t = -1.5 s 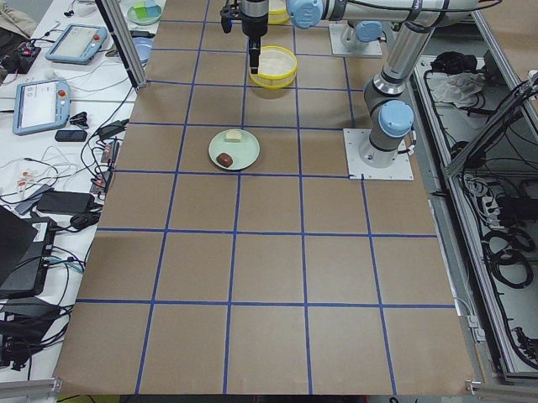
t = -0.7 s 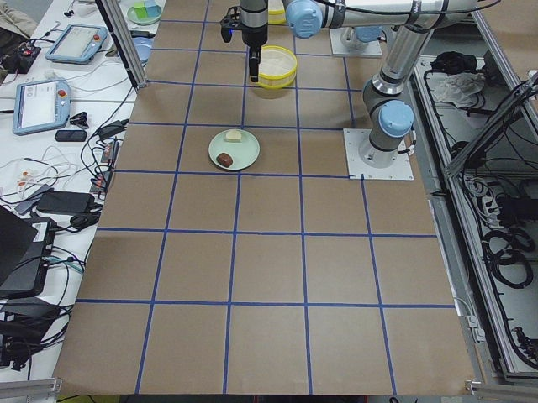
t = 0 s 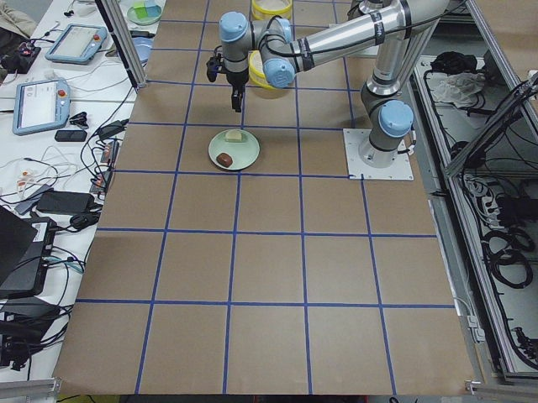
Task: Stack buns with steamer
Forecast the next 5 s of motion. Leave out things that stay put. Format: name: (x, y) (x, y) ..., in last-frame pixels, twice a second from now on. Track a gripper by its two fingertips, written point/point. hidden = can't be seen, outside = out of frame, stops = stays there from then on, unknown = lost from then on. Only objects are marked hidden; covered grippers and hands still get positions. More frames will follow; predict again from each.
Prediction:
pale yellow bun: (234, 136) (234, 136) (234, 136) (234, 136) (234, 136) (237, 118) (243, 85) (250, 64) (259, 66) (268, 69) (272, 70)
left gripper: (238, 113)/(235, 108) (236, 123)/(233, 117) (235, 133)/(231, 126) (234, 141)/(231, 134) (234, 142)/(232, 135) (239, 122)/(236, 116) (246, 87)/(243, 82) (253, 65)/(250, 60) (261, 67)/(259, 62) (270, 70)/(268, 65) (264, 75)/(262, 70)

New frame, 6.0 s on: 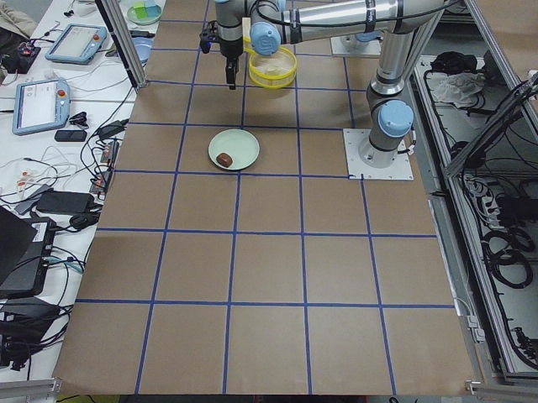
brown bun: (224, 160) (224, 160) (224, 160) (224, 160) (225, 159) (225, 158) (225, 156) (235, 119) (247, 78) (260, 50) (271, 48)
yellow steamer basket: (266, 33) (272, 45) (273, 49) (273, 52) stops
left gripper: (232, 90)/(230, 84) (226, 131)/(221, 127) (222, 147)/(224, 140) (218, 159)/(227, 150) (218, 165)/(228, 155) (223, 163)/(224, 154) (228, 161)/(221, 154) (238, 123)/(231, 117) (249, 80)/(244, 75) (262, 52)/(258, 48) (273, 50)/(270, 46)
right gripper: (261, 21)/(261, 17) (268, 33)/(267, 28) (269, 37)/(268, 31) (270, 39)/(269, 34) (270, 40)/(269, 35) outside outside outside outside outside outside

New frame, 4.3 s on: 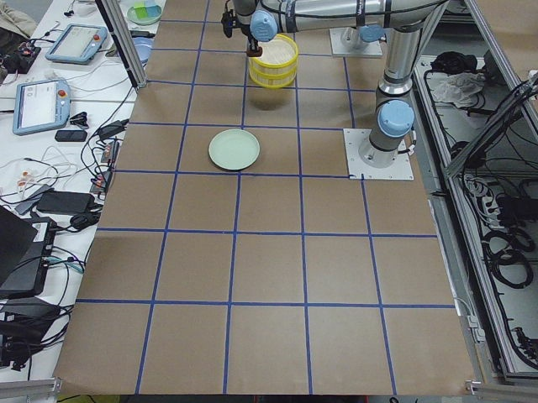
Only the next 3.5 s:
brown bun: (254, 52) (269, 47) (272, 52) (273, 58) stops
left gripper: (256, 54)/(251, 50) (271, 48)/(267, 45) (272, 55)/(273, 49) (268, 61)/(273, 53) (257, 58)/(259, 52) (246, 55)/(245, 50) (245, 71)/(244, 65) (243, 85)/(242, 80)

